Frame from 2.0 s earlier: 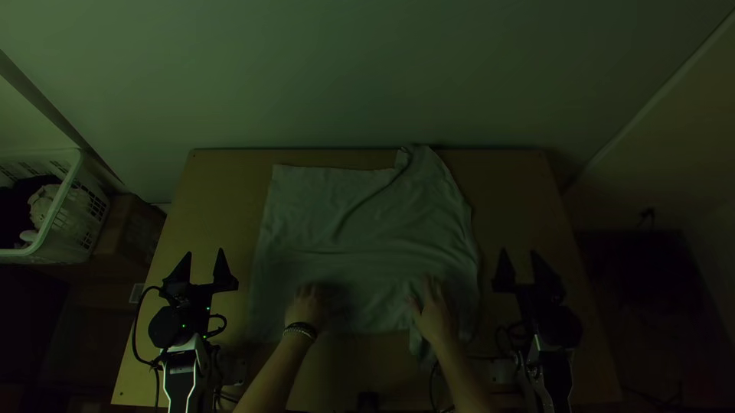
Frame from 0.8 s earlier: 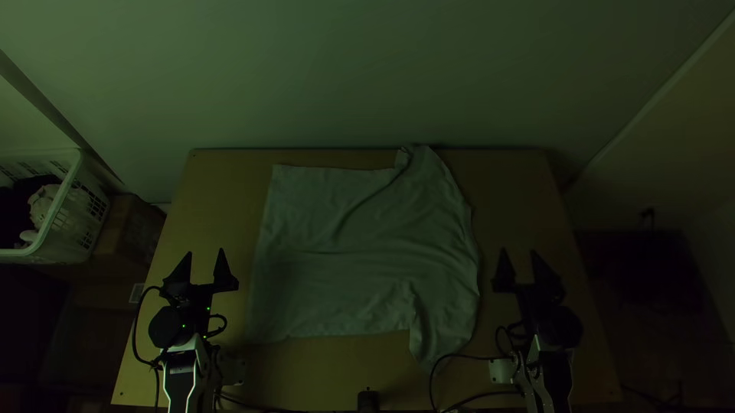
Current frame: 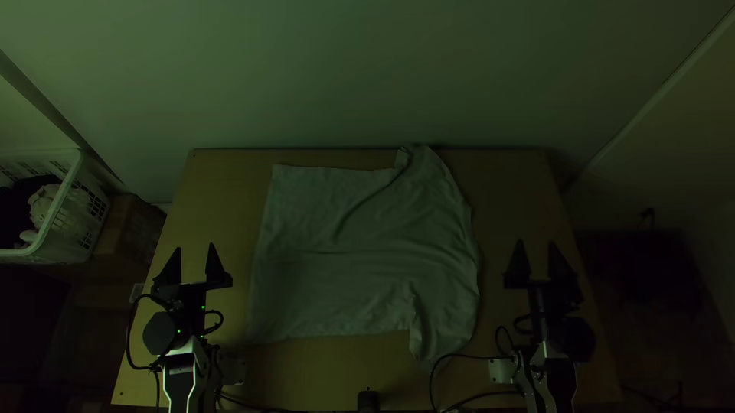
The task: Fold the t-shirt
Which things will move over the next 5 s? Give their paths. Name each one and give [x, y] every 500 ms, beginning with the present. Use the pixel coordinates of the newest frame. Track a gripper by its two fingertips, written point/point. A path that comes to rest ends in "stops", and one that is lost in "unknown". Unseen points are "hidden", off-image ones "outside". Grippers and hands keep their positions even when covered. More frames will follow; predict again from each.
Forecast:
robot's left gripper: [179, 247]/[216, 242] [140, 202]/[186, 198] [134, 149]/[180, 144] [183, 123]/[222, 121] [217, 134]/[249, 131] [246, 153]/[273, 151] [254, 168]/[281, 167] [261, 166]/[287, 168] [261, 166]/[287, 167] [255, 166]/[281, 167] [248, 164]/[274, 165]
robot's right gripper: [517, 238]/[550, 240] [541, 206]/[580, 208] [543, 149]/[583, 155] [500, 115]/[536, 120] [465, 119]/[495, 125] [448, 133]/[474, 139] [446, 135]/[471, 142] [440, 141]/[465, 148] [432, 153]/[455, 160] [427, 158]/[451, 164] [446, 156]/[469, 164]

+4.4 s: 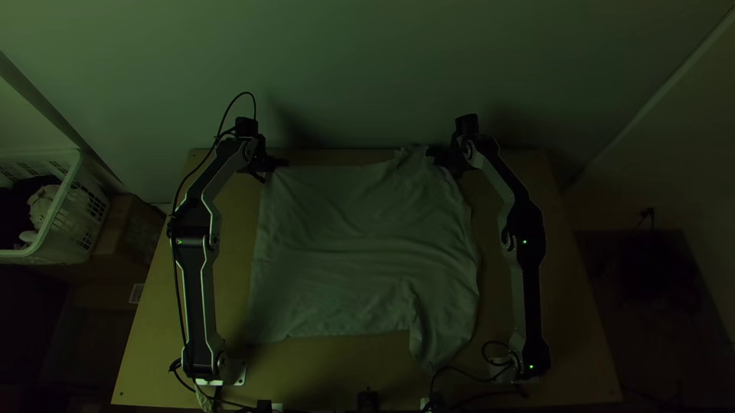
light grey t-shirt: [369, 251] [368, 250] [368, 249] [367, 249] [367, 255] [367, 265] stops
robot's left gripper: [255, 166]/[281, 167] [250, 165]/[277, 165] [244, 164]/[271, 163] [243, 160]/[271, 159] [236, 176]/[265, 174] [233, 193]/[262, 192] [235, 218]/[264, 216] [231, 225]/[260, 224] [223, 229]/[254, 229] [216, 293]/[248, 295] [218, 320]/[248, 331]
robot's right gripper: [427, 159]/[450, 165] [442, 156]/[466, 163] [447, 157]/[470, 165] [450, 152]/[475, 160] [452, 165]/[479, 171] [457, 189]/[485, 195] [456, 216]/[484, 220] [459, 223]/[488, 227] [477, 229]/[510, 235] [473, 274]/[506, 280] [464, 305]/[497, 311]

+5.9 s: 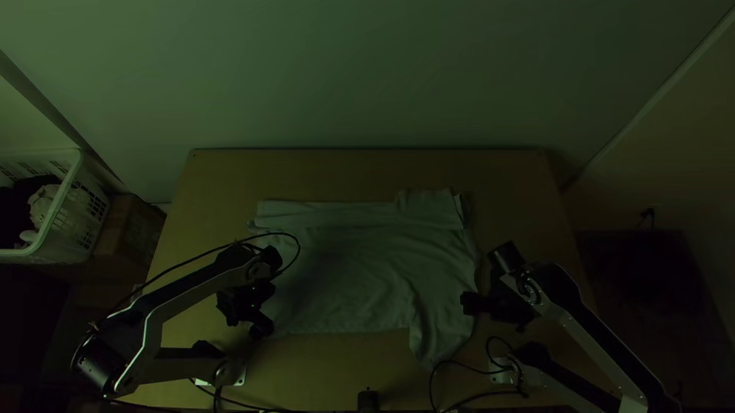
light grey t-shirt: [369, 271] [369, 271] [369, 271] [370, 270] [370, 266] [368, 256] [367, 243] [365, 235] stops
robot's left gripper: [231, 322]/[255, 342] [239, 321]/[261, 344] [239, 320]/[261, 343] [233, 315]/[257, 336] [234, 305]/[256, 320] [247, 273]/[247, 273] [245, 241]/[245, 241] [251, 210]/[251, 210] [242, 203]/[268, 212] [241, 197]/[266, 198] [224, 202]/[244, 193]
robot's right gripper: [459, 311]/[492, 316] [456, 321]/[489, 325] [444, 319]/[476, 320] [454, 316]/[486, 318] [462, 301]/[494, 303] [460, 276]/[492, 279] [458, 240]/[490, 244] [452, 211]/[482, 216] [445, 199]/[473, 203] [456, 191]/[485, 193] [473, 165]/[505, 169]

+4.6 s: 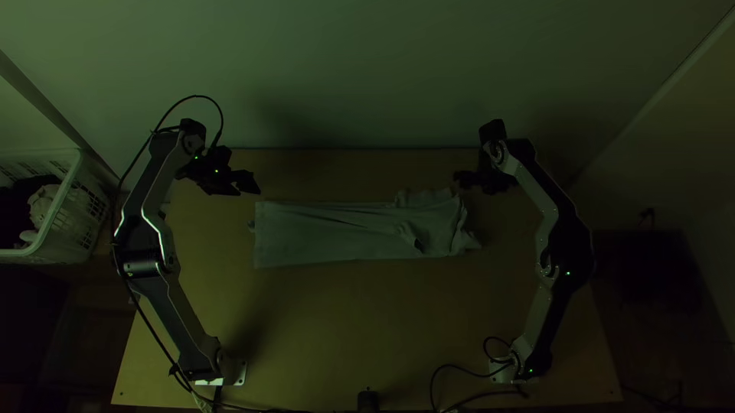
light grey t-shirt: [363, 231] [363, 231] [363, 231] [354, 231] [333, 231] [311, 231] [305, 227] [317, 224] [343, 225] [354, 227] [354, 227]
robot's left gripper: [237, 195]/[261, 193] [226, 209]/[245, 199] [235, 227]/[251, 216] [268, 227]/[285, 220] [266, 224]/[289, 220] [212, 223]/[238, 216] [211, 200]/[242, 199] [259, 182]/[293, 187] [316, 191]/[347, 197] [364, 202]/[392, 210] [385, 208]/[413, 213]
robot's right gripper: [460, 187]/[489, 189] [476, 158]/[509, 162] [491, 141]/[528, 147] [494, 141]/[531, 147] [496, 145]/[533, 151] [492, 161]/[528, 167] [491, 170]/[527, 176] [495, 173]/[531, 180] [496, 181]/[531, 188] [495, 191]/[530, 200] [490, 200]/[523, 208]

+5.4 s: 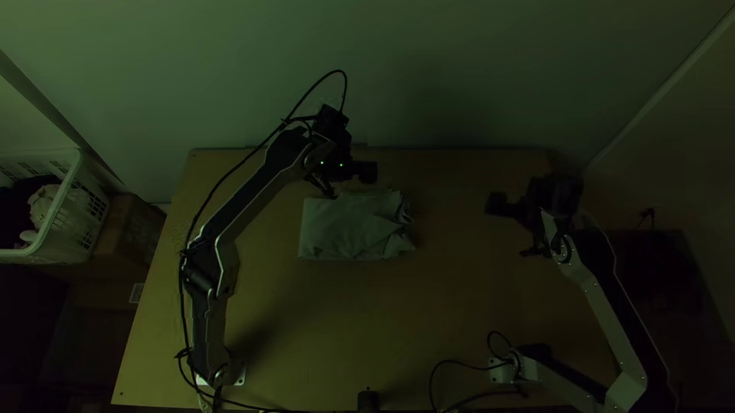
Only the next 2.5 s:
robot's left gripper: [351, 179]/[381, 181] [264, 148]/[299, 147] [173, 166]/[212, 157] [149, 209]/[192, 201] [169, 248]/[209, 241] [179, 253]/[217, 248]
robot's right gripper: [487, 191]/[521, 196] [507, 154]/[547, 155] [548, 166]/[598, 164] [545, 220]/[592, 217] [518, 238]/[559, 236] [495, 249]/[530, 248]

